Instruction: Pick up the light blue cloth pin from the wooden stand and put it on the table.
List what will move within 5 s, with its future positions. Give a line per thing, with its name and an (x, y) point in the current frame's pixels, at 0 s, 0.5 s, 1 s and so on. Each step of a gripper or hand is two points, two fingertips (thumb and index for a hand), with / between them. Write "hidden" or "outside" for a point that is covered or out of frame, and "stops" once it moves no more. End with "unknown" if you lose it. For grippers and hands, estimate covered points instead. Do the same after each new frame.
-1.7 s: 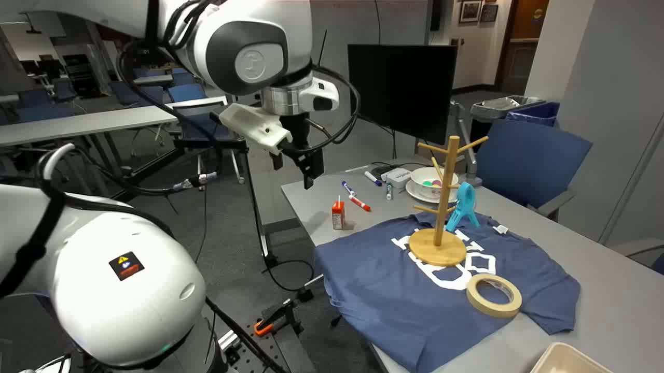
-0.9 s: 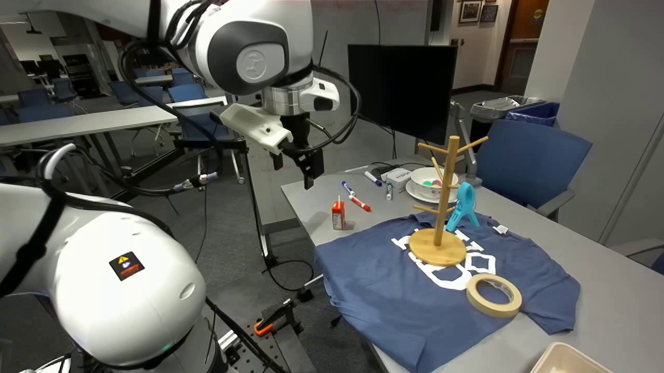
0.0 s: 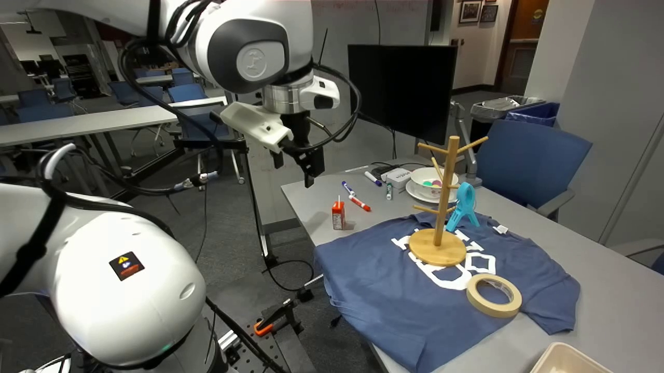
human hand: outside outside outside (21, 284)/(37, 298) (22, 280)/(38, 292) (22, 278)/(38, 289) (19, 283)/(37, 293) (20, 286)/(36, 294) (28, 287)/(41, 295) (37, 292)/(50, 300) (28, 288)/(41, 299)
gripper: (309, 184)/(281, 168) (347, 187)/(316, 170) (388, 202)/(355, 182) (399, 215)/(366, 195) (425, 221)/(391, 207) (434, 216)/(400, 204) (442, 220)/(409, 207) (459, 223)/(428, 207) (466, 222)/(435, 207) (468, 218)/(439, 204) (465, 214)/(454, 209)

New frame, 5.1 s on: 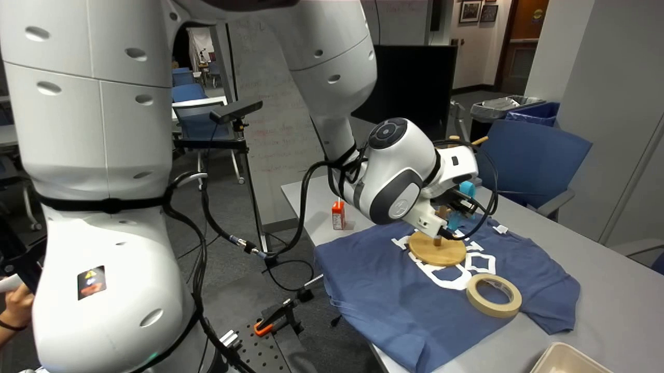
light blue clothes pin: (465, 204) (482, 204) (500, 228) (518, 253) (530, 278) (506, 300) (483, 322) (477, 328) stops
human hand: (23, 286)/(36, 297) (34, 300)/(41, 318) (37, 312)/(47, 329) (41, 323)/(52, 340) (44, 333)/(58, 349) (48, 331)/(62, 345) (52, 329)/(67, 342) (50, 321)/(65, 335) (31, 306)/(45, 316) (27, 297)/(42, 306) (57, 309)/(73, 319)
gripper: (466, 213)/(457, 209) (486, 212)/(476, 208) (533, 235)/(522, 229) (553, 270)/(542, 261) (531, 295)/(521, 285) (501, 323)/(493, 312) (491, 334)/(478, 314) (502, 323)/(475, 287) (509, 285)/(479, 258) (508, 288)/(478, 259) (518, 279)/(486, 252)

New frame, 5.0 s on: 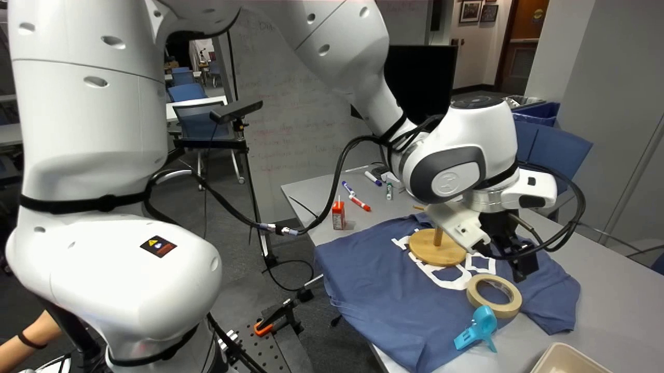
beige masking tape roll: (494, 295) (494, 295) (494, 295) (494, 295) (494, 295) (494, 295) (499, 295) (518, 292) (533, 271) (524, 239) (511, 206)
human hand: (57, 309)/(73, 319) (64, 327)/(79, 338) outside outside outside outside outside (22, 284)/(23, 310) outside outside outside
gripper: (518, 279)/(486, 252) (535, 283)/(498, 258) (523, 300)/(489, 274) (523, 313)/(491, 285) (527, 319)/(495, 292) (517, 316)/(503, 304) (517, 315)/(509, 308) (546, 312)/(536, 306) (565, 287)/(554, 281) (564, 258)/(553, 252) (538, 218)/(529, 211)

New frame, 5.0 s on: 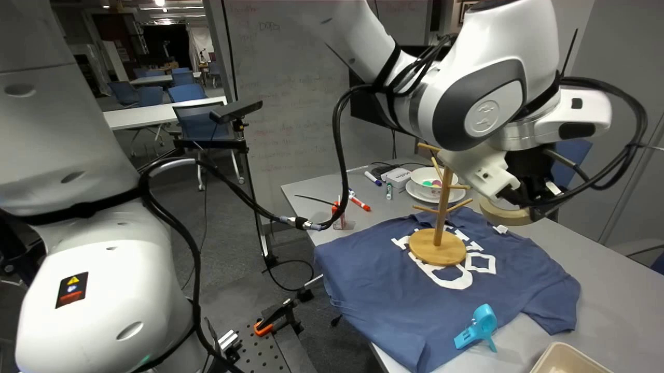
beige masking tape roll: (511, 206) (481, 192) (467, 186) (460, 191) (452, 196) stops
gripper: (538, 218)/(529, 211) (500, 207)/(493, 201) (487, 208)/(481, 201) (480, 216)/(474, 209) (484, 228)/(468, 209) (501, 240)/(473, 212) (517, 222)/(481, 199) (498, 183)/(461, 165) (470, 160)/(433, 146) (453, 155)/(416, 142) (451, 156)/(414, 142)

